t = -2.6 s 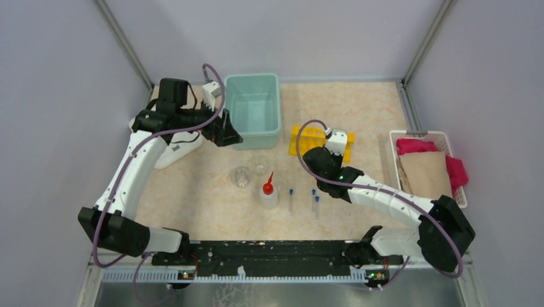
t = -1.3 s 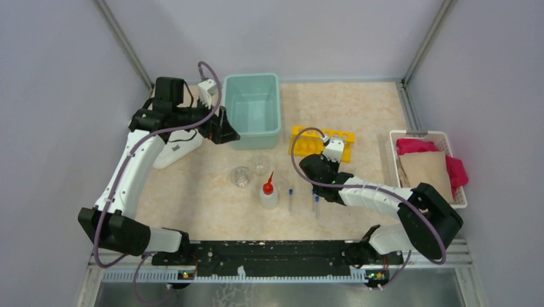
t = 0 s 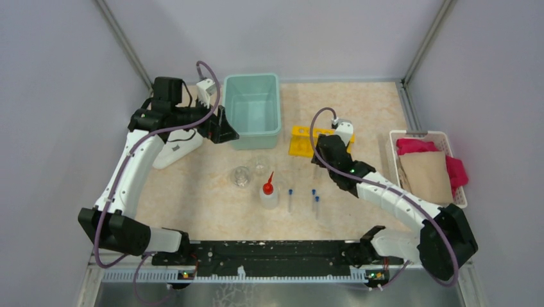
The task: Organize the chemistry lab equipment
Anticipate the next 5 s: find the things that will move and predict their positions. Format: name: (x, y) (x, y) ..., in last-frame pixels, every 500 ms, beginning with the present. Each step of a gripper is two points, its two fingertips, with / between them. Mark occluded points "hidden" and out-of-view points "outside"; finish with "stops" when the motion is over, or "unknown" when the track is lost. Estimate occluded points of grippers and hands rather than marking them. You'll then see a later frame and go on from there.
blue-capped test tube: (291, 200) (291, 200) (291, 200) (291, 200) (292, 193) (283, 158) (257, 134) (242, 132) stops
robot's left gripper: (224, 125)/(238, 135) (224, 125)/(238, 135) (224, 125)/(238, 135) (224, 125)/(238, 135) (224, 125)/(238, 135) (229, 125)/(240, 135) (238, 134)/(245, 142) (241, 136)/(245, 141) (242, 139)/(243, 141) (239, 142)/(240, 144) (239, 143)/(240, 145)
robot's right gripper: (317, 151)/(329, 153) (318, 156)/(326, 157) (293, 183)/(301, 182) (286, 192)/(294, 191) (294, 190)/(295, 190) (286, 140)/(287, 140) (256, 122)/(257, 122) (241, 122)/(242, 122) (234, 119)/(242, 120) (236, 123)/(248, 123) (234, 129)/(242, 129)

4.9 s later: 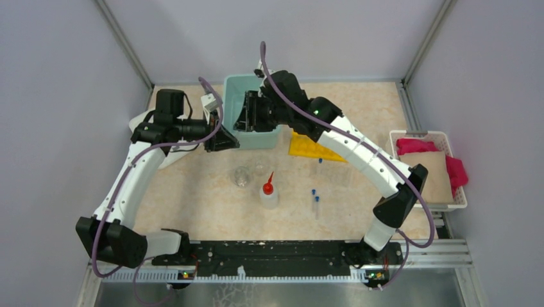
blue-capped test tube: (237, 133) (261, 136) (290, 139) (333, 169) (331, 172) (330, 171) (330, 171) (330, 171) (330, 170) (330, 170) hidden
robot's left gripper: (239, 142)/(240, 144) (239, 144)/(239, 146) (233, 136)/(242, 150) (231, 130)/(242, 141) (230, 129)/(242, 140) stops
robot's right gripper: (235, 127)/(244, 127) (234, 134)/(238, 134) (265, 133)/(267, 133) (341, 155)/(342, 155) (339, 156)/(341, 157) (337, 159)/(338, 159) (336, 157)/(337, 157) (335, 157)/(336, 157) (335, 159)/(336, 160) (329, 158)/(339, 160) (322, 151)/(330, 153)

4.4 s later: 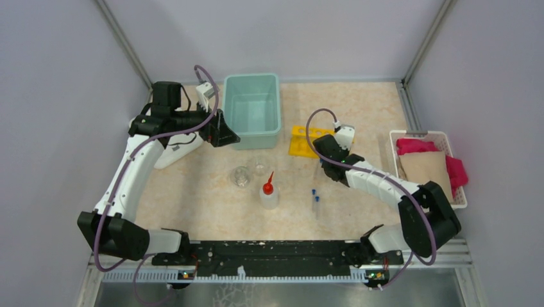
blue-capped test tube: (313, 200) (313, 200) (313, 200) (313, 200) (312, 199) (301, 186) (272, 139) (246, 136) (242, 135) (240, 136) (247, 139)
blue-capped test tube: (317, 208) (317, 208) (317, 208) (319, 208) (329, 211) (343, 217) (352, 220) stops
robot's left gripper: (228, 128)/(239, 138) (227, 127)/(239, 138) (226, 126)/(238, 137) (226, 124)/(238, 135) (225, 124)/(238, 135) (226, 124)/(238, 135) (236, 132)/(244, 145) (243, 140)/(248, 149) (245, 143)/(246, 145) (243, 145)/(243, 147) (241, 145)/(243, 151)
robot's right gripper: (331, 160)/(337, 161) (326, 145)/(336, 148) (307, 191)/(314, 191) (310, 194)/(316, 194) (309, 191)/(314, 191) (301, 179)/(301, 179) (272, 125)/(272, 125) (244, 124)/(245, 124) (237, 126)/(245, 127) (237, 128)/(246, 129) (241, 136)/(242, 135)

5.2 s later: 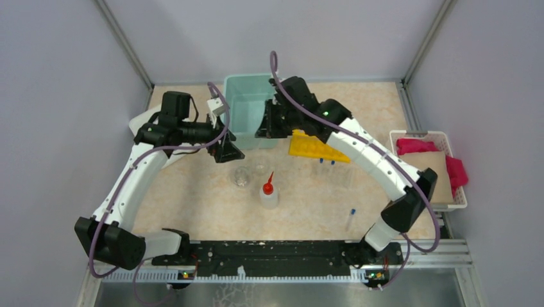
blue-capped test tube: (259, 140) (343, 161) (342, 167) (342, 168) (342, 169) (342, 170) (342, 170) (343, 170) (343, 170) hidden hidden
robot's left gripper: (237, 139)/(245, 155) (234, 137)/(244, 152) (234, 137)/(244, 151) (233, 136)/(244, 151) (232, 134)/(243, 149) (232, 134)/(243, 149) (231, 134)/(242, 148) (230, 133)/(242, 147) (230, 132)/(241, 146) stops
robot's right gripper: (259, 135)/(260, 134) (345, 151)/(347, 151) (349, 159)/(351, 159) (346, 156)/(347, 156) (347, 158)/(348, 158) (347, 160)/(348, 161) (341, 160)/(351, 163) (347, 166)/(360, 171) (349, 207)/(361, 212) (346, 214)/(355, 219) (345, 216)/(348, 217)

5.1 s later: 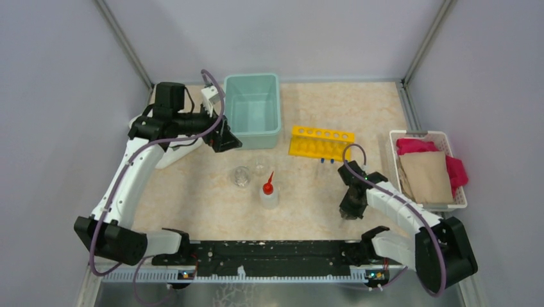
blue-capped test tube: (345, 220) (323, 189) (291, 146) (248, 128) (241, 127) (241, 128) (242, 129) (243, 133) (264, 138) (315, 156) (335, 170)
robot's left gripper: (230, 129)/(242, 143) (231, 132)/(242, 146) (235, 135)/(244, 148) (239, 135)/(246, 147) (241, 137)/(246, 144) (241, 141)/(242, 142) (240, 144)/(241, 145) (240, 144)/(241, 146) (237, 135)/(245, 149) (232, 127)/(244, 141) (229, 126)/(242, 138)
robot's right gripper: (345, 216)/(346, 217) (325, 190)/(326, 190) (293, 141)/(294, 142) (246, 127)/(247, 127) (240, 127)/(241, 127) (239, 129)/(246, 130) (240, 120)/(247, 121) (238, 128)/(242, 128) (250, 133)/(252, 133) (332, 147)/(334, 148) (345, 158)/(347, 158)

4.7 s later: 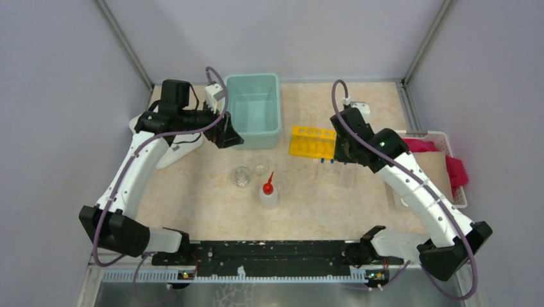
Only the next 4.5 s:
blue-capped test tube: (336, 165) (335, 173) (335, 177) (335, 179) (335, 180) (338, 182) (339, 184) hidden hidden hidden
robot's right gripper: (340, 153)/(342, 153) (346, 167)/(348, 167) (345, 167)/(347, 168) (346, 170)/(348, 170) (346, 173)/(348, 174) (347, 171)/(349, 172) (347, 170)/(349, 170) (347, 172)/(349, 172) (346, 173)/(348, 174) (343, 174)/(352, 176)

